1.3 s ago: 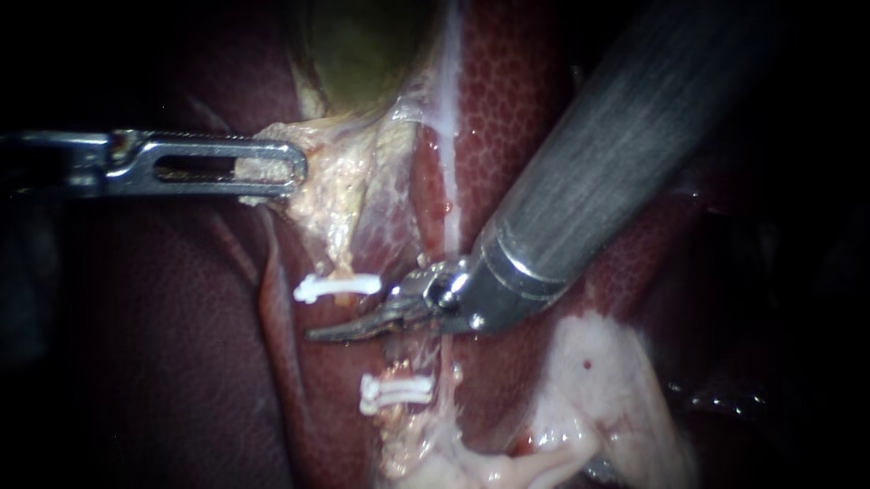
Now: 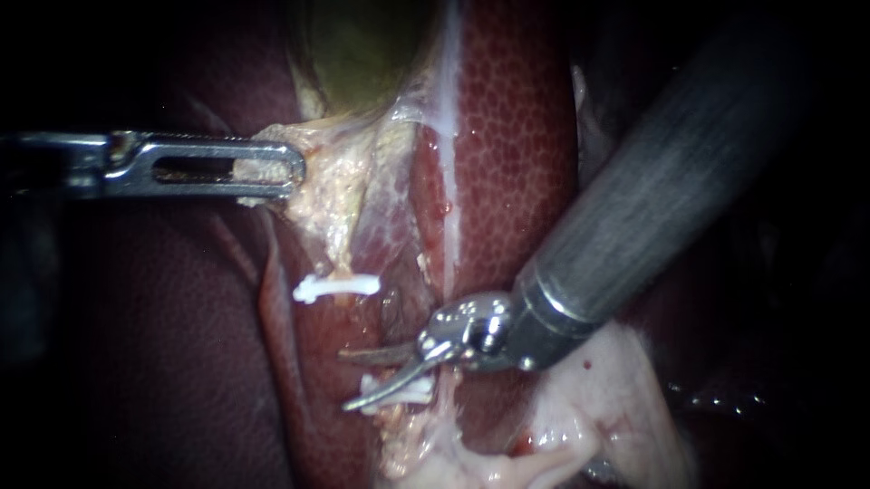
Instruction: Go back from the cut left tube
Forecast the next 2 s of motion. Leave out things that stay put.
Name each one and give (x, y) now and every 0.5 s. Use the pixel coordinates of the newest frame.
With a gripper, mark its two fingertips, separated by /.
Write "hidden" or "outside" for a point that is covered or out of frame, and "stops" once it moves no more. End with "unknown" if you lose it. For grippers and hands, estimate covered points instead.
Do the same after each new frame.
cut duct with single white clip: (328, 208) (328, 208) (333, 210) (357, 216) (383, 217)
left gripper: (306, 168)/(299, 175) (304, 170)/(299, 177) (310, 172)/(304, 179) (345, 183)/(338, 190) (381, 190)/(374, 197)
right gripper: (339, 355)/(343, 407) (431, 299)/(443, 364) (490, 257)/(505, 329) (510, 243)/(528, 319) (516, 241)/(532, 317)

